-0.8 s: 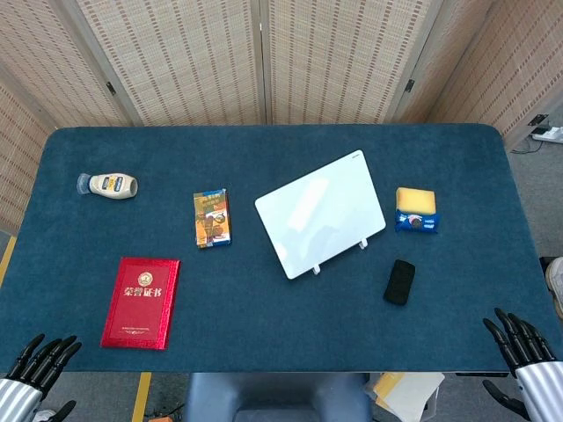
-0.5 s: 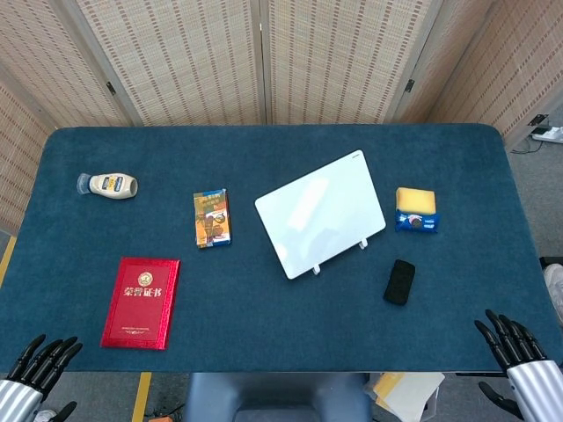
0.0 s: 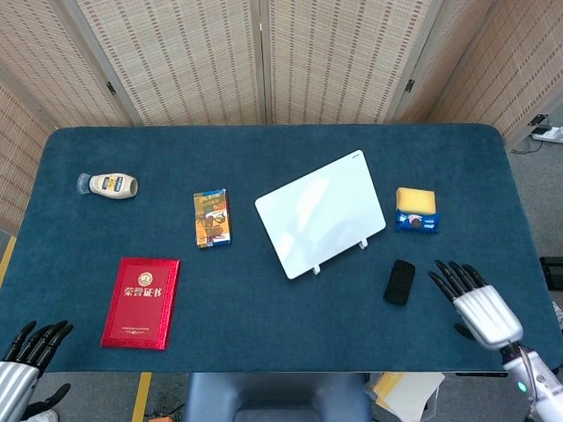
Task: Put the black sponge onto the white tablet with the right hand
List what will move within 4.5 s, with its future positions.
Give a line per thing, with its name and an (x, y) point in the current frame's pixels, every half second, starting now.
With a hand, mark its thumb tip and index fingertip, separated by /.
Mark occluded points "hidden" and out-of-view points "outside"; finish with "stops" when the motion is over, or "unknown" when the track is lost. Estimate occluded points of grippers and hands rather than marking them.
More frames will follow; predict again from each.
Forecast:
black sponge: (399, 282) (399, 282) (399, 282) (399, 282) (398, 276) (368, 249) (340, 227) (333, 220) stops
left robot hand: (69, 384)/(72, 325) (68, 377)/(69, 318) (68, 373)/(69, 314) (68, 372)/(69, 314) (68, 371)/(69, 312) (70, 370)/(71, 310) (66, 368)/(67, 306) (62, 364)/(62, 304) (66, 368)/(67, 308) (77, 375)/(82, 316)
right robot hand: (456, 325)/(428, 273) (417, 298)/(400, 265) (389, 279)/(378, 258) (381, 276)/(369, 255) (380, 275)/(369, 257) (353, 257)/(350, 241) (324, 240)/(323, 220) (316, 232)/(309, 203) (354, 249)/(329, 214) (464, 349)/(449, 288)

